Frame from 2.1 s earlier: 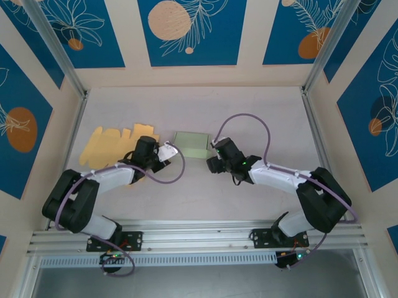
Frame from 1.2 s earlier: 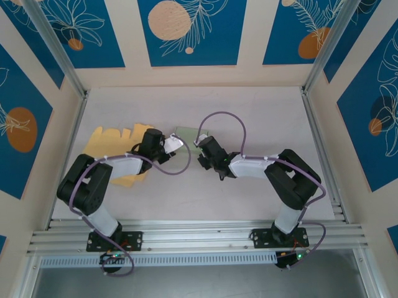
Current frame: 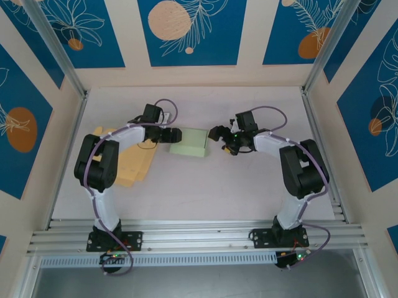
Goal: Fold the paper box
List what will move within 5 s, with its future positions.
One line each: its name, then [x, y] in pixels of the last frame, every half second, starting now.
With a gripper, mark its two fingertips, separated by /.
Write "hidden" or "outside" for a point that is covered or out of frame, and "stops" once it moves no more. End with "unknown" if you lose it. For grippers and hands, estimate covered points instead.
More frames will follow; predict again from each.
green paper box: [189, 142] [186, 137] [185, 135] [192, 139] [205, 153] [208, 161] [203, 158] [199, 160] [200, 167] stops
robot's left gripper: [166, 138]/[179, 137] [171, 137]/[172, 137] [169, 136]/[170, 135] [159, 131]/[172, 130] [189, 152]/[196, 175] [192, 158]/[195, 171] [189, 159]/[191, 168] [185, 164]/[186, 171] stops
robot's right gripper: [209, 137]/[222, 147] [201, 135]/[210, 145] [192, 132]/[199, 140] [198, 137]/[202, 143] [210, 150]/[214, 158] [213, 158]/[217, 167] [228, 150]/[234, 164] [225, 163]/[235, 163] [221, 157]/[230, 154] [218, 155]/[223, 153] [219, 152]/[219, 152]

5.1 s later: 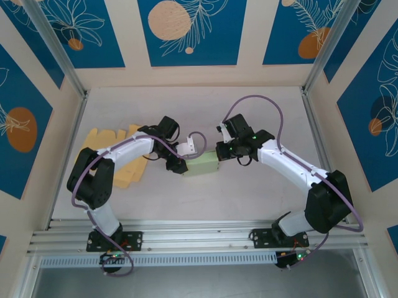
robot's left gripper: [186, 163]/[187, 170] [185, 163]/[186, 170] [184, 162]/[186, 170] [183, 158]/[185, 168] [178, 151]/[184, 166] [174, 146]/[182, 162] [168, 142]/[176, 152] [169, 151]/[177, 160] [170, 157]/[175, 162] [173, 158]/[173, 158] [174, 159]/[174, 159]

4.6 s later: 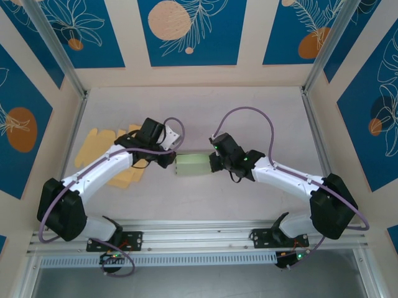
robot's left gripper: [173, 157]/[173, 158] [174, 160]/[174, 160] [174, 157]/[174, 157] [175, 150]/[175, 150] [176, 148]/[177, 148] [175, 146]/[175, 145] [172, 153]/[172, 153] [172, 150]/[172, 149] [171, 152]/[171, 152] [170, 154]/[170, 154] [167, 155]/[168, 155]
robot's right gripper: [214, 157]/[215, 157] [213, 156]/[213, 156] [212, 157]/[213, 157] [212, 158]/[213, 158] [213, 158]/[213, 158] [211, 157]/[212, 157] [210, 157]/[211, 156] [207, 158]/[211, 156] [206, 157]/[208, 156] stops

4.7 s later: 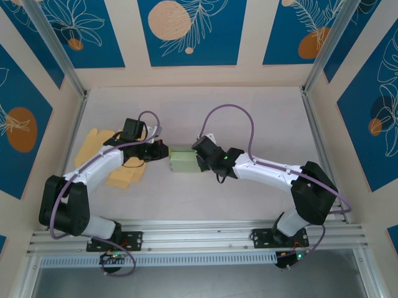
robot's left gripper: [170, 154]/[170, 154] [166, 155]/[166, 155] [168, 157]/[168, 157] [167, 159]/[168, 158] [159, 157]/[163, 156] [164, 139]/[170, 138] [173, 144]/[176, 144] [175, 147]/[176, 147] [177, 154]/[177, 154] [178, 155]/[178, 155] [181, 153]/[181, 153]

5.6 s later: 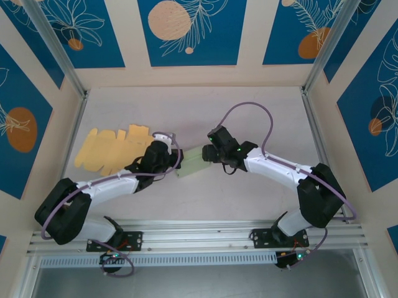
green paper box: [193, 161] [193, 160] [193, 162] [192, 163] [191, 164] [190, 166] [190, 166] [190, 166] [192, 166] [196, 162] [212, 152]
robot's left gripper: [182, 153]/[182, 153] [183, 153]/[183, 153] [183, 154]/[183, 154] [165, 164]/[178, 167] [168, 180]/[175, 181] [159, 185]/[168, 186] [157, 165]/[166, 164] [171, 160]/[174, 159] [180, 156]/[180, 156] [180, 153]/[180, 153] [207, 132]/[208, 132]
robot's right gripper: [207, 152]/[218, 152] [207, 146]/[221, 146] [204, 149]/[214, 150] [202, 151]/[211, 151] [206, 156]/[215, 156] [220, 179]/[230, 179] [209, 170]/[222, 175] [188, 180]/[202, 187] [181, 178]/[191, 183] [181, 178]/[189, 182] [194, 159]/[201, 166]

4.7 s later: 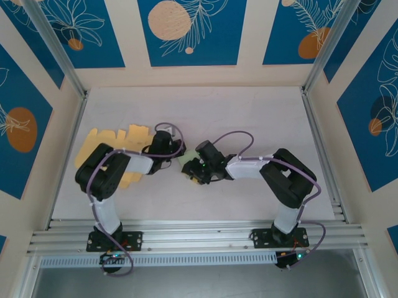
green paper box: [197, 160] [221, 147] [227, 144] stops
flat yellow box blank: [116, 155] [116, 155] [116, 155] [116, 155] [116, 155] [118, 156] [146, 153] [166, 153] [170, 155] [173, 155] [178, 161]
robot's left gripper: [185, 146]/[186, 146] [215, 129]/[216, 129] [206, 118]/[221, 116] [101, 134]/[118, 122] [97, 158]/[111, 144] [97, 157]/[111, 143] [104, 132]/[121, 128] [158, 106]/[166, 126] [170, 116]/[172, 132] [174, 125]/[174, 126] [169, 131]/[170, 131]
robot's right gripper: [184, 172]/[191, 177] [201, 155]/[208, 162] [211, 148]/[221, 158] [177, 150]/[191, 154] [153, 141]/[163, 142] [146, 141]/[148, 141] [166, 136]/[167, 136] [185, 125]/[185, 125] [184, 127]/[184, 126] [191, 122]/[194, 115] [210, 129]/[218, 122]

